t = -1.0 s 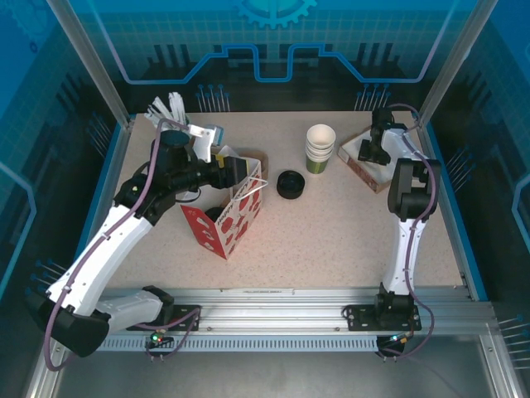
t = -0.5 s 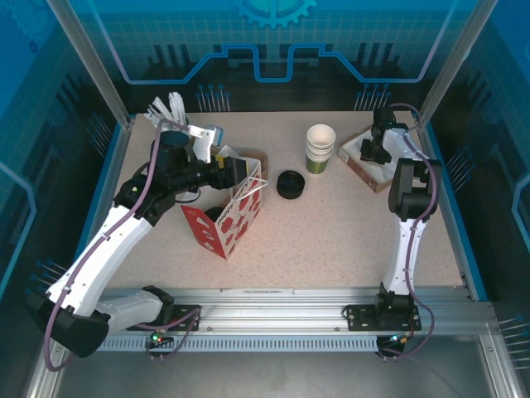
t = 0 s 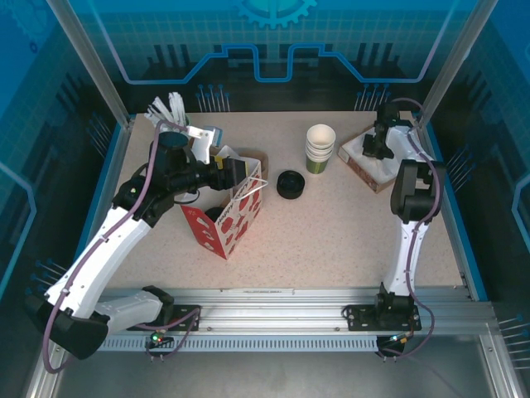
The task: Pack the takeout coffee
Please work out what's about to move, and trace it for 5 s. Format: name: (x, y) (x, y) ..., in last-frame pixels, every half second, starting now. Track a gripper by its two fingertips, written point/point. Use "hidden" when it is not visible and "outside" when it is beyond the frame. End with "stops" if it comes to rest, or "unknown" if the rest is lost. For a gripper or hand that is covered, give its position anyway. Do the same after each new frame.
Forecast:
white paper napkin: (379, 153) (374, 139) (328, 144) (282, 149) (246, 152) (220, 135) (212, 136) (217, 153) (215, 156) (210, 154) (203, 154)
robot's left gripper: (230, 162)/(247, 165) (228, 162)/(246, 166) (229, 153)/(247, 156) (239, 134)/(257, 139) (243, 124)/(244, 124) (198, 104)/(198, 104) (203, 117)/(203, 117) (204, 131)/(204, 131) (196, 131)/(196, 131) (186, 128)/(186, 128) (190, 131)/(190, 131)
robot's right gripper: (371, 154)/(373, 154) (380, 137)/(382, 137) (357, 129)/(358, 129) (276, 159)/(277, 158) (252, 171)/(254, 168) (246, 179)/(261, 153) (271, 170)/(290, 147) (274, 169)/(293, 148) (275, 173)/(294, 153) (275, 173)/(294, 154) (271, 175)/(290, 156)

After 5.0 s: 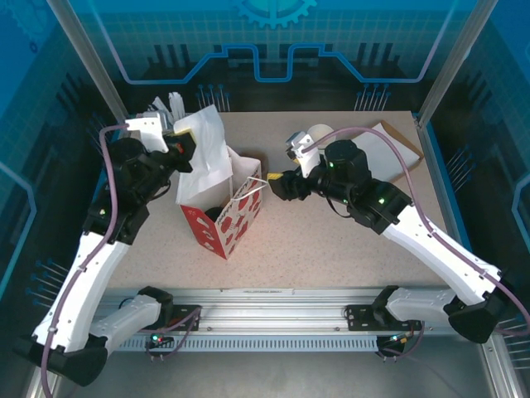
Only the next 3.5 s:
white paper napkin: (203, 154) (221, 168) (224, 174) (228, 180) (231, 186) stops
robot's left gripper: (190, 132)/(191, 132) (218, 151)/(219, 151) (201, 167)/(219, 168) (197, 163)/(219, 165) (130, 167)/(164, 157) (138, 196)/(165, 183) (165, 187)/(191, 183) (167, 189)/(194, 186)
robot's right gripper: (271, 175)/(290, 156) (270, 177)/(289, 159) (268, 179)/(287, 161) (273, 178)/(293, 161) (341, 162)/(377, 157) (349, 187)/(379, 185) (347, 187)/(376, 185) (346, 185)/(374, 183)

